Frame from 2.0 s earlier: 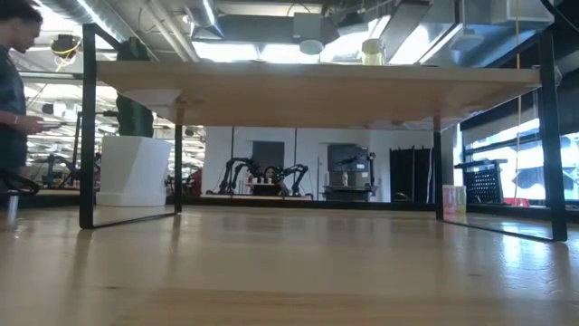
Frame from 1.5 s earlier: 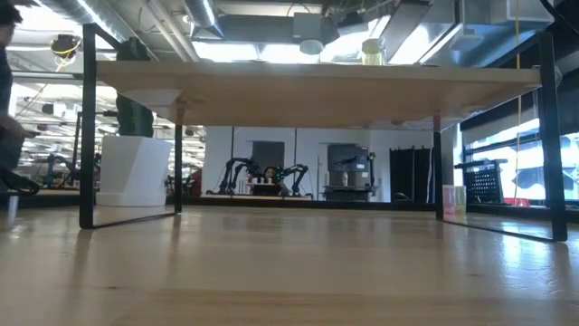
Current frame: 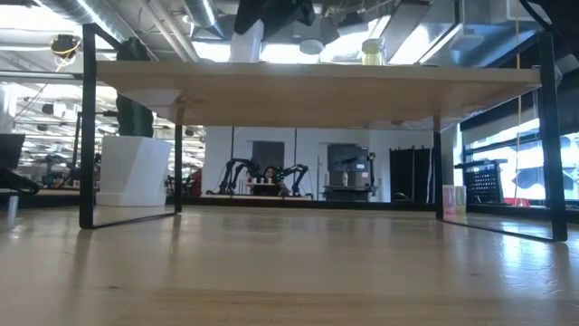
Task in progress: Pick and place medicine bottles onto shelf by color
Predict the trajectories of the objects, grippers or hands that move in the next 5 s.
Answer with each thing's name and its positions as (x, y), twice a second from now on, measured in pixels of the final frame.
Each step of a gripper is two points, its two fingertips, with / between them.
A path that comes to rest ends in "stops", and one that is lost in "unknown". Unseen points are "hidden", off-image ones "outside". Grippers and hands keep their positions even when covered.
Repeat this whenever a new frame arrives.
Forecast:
right gripper: (239, 34)/(263, 40) (238, 43)/(261, 48) (237, 47)/(260, 53) (233, 45)/(259, 54) outside outside outside outside outside outside outside

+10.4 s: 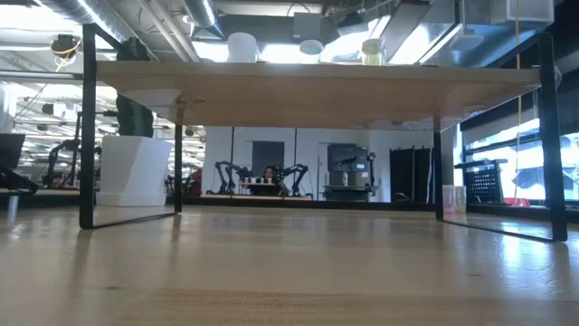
pink medicine bottle: hidden (555, 18) (556, 77) (557, 137) (558, 172) (558, 173) (565, 189) (571, 189) (565, 190) (565, 193) (565, 205)
right gripper: outside outside outside outside (523, 142)/(566, 128) (522, 143)/(565, 128) (535, 159)/(569, 151) (547, 159)/(576, 148) (535, 160)/(568, 153) (534, 160)/(570, 152) (529, 150)/(577, 136)

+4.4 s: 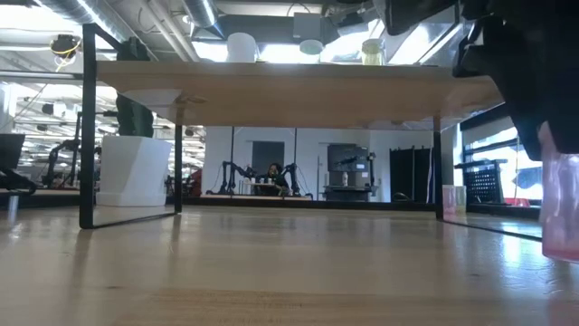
pink medicine bottle: (565, 190) (565, 205) stops
right gripper: (535, 160)/(568, 153) (533, 161)/(577, 149) (514, 107)/(575, 81) outside outside outside outside outside outside outside outside

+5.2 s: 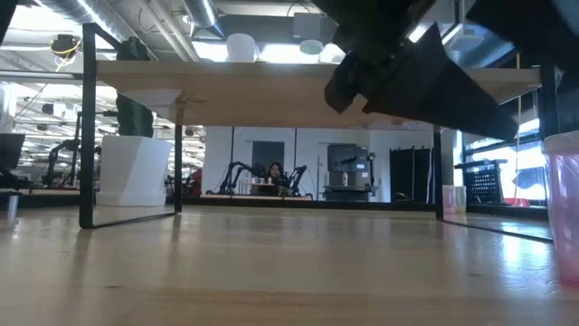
pink medicine bottle: (568, 207) (568, 207) (568, 207) (568, 207) (566, 208) (564, 208) hidden hidden hidden (186, 9) (177, 19)
left gripper: (514, 134)/(575, 69) (522, 143)/(575, 80) (530, 162)/(577, 103) (541, 175)/(577, 127) (550, 179)/(577, 150) (554, 181)/(577, 161) outside outside outside outside (161, 13)/(185, 13)

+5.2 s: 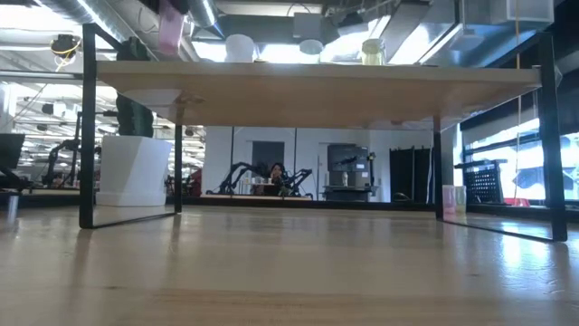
pink medicine bottle: (171, 26) (187, 37) (189, 39) (185, 42) (185, 43) (185, 53) stops
left gripper: (161, 13)/(185, 13) (178, 31)/(202, 29) (180, 33)/(204, 33) (176, 38)/(200, 38) (175, 39)/(200, 40) (175, 53)/(198, 54) (176, 59)/(199, 60) (174, 60)/(203, 60) (171, 61)/(206, 60) outside outside

